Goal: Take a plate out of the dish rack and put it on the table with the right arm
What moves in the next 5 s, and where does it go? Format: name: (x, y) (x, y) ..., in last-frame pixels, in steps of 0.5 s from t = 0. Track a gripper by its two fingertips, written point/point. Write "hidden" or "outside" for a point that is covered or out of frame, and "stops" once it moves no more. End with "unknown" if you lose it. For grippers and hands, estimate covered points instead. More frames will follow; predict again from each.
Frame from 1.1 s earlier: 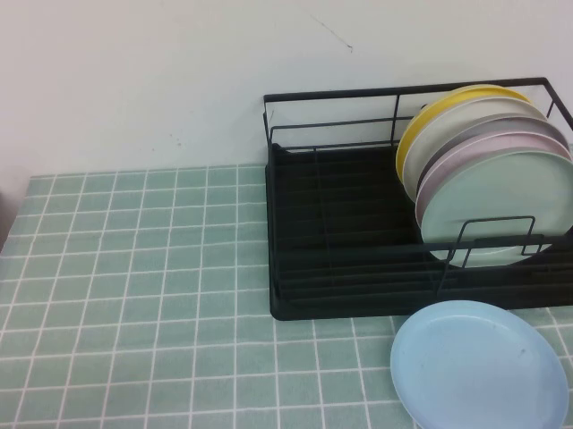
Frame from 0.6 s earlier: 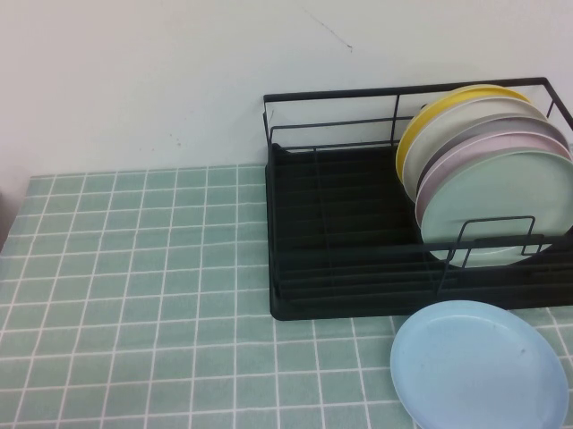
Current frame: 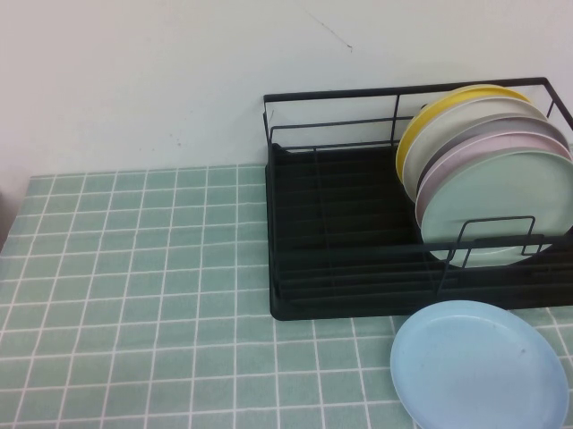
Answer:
pale green plate: (500, 208) (500, 208) (500, 208) (500, 208) (500, 208) (500, 208) (500, 208) (500, 208) (505, 192) (536, 151) (558, 279)
robot's right gripper: outside outside outside outside outside outside (536, 165)/(544, 134) (531, 169)/(538, 138) (529, 166)/(531, 156) outside outside

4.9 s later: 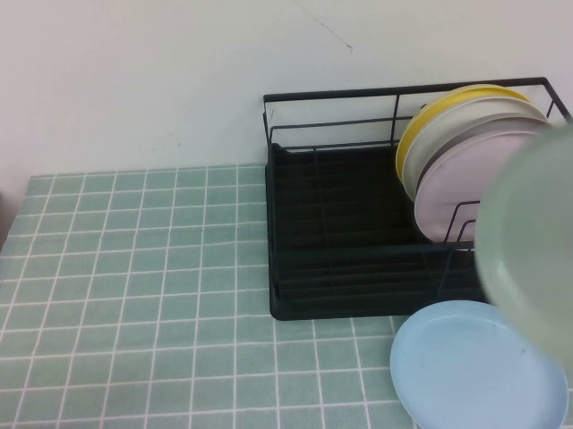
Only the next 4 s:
pale green plate: (571, 250) (509, 362) (485, 351) (482, 356) (479, 365) stops
robot's right gripper: outside outside (547, 354)/(555, 355) (544, 356)/(553, 358) (551, 364)/outside outside outside outside outside

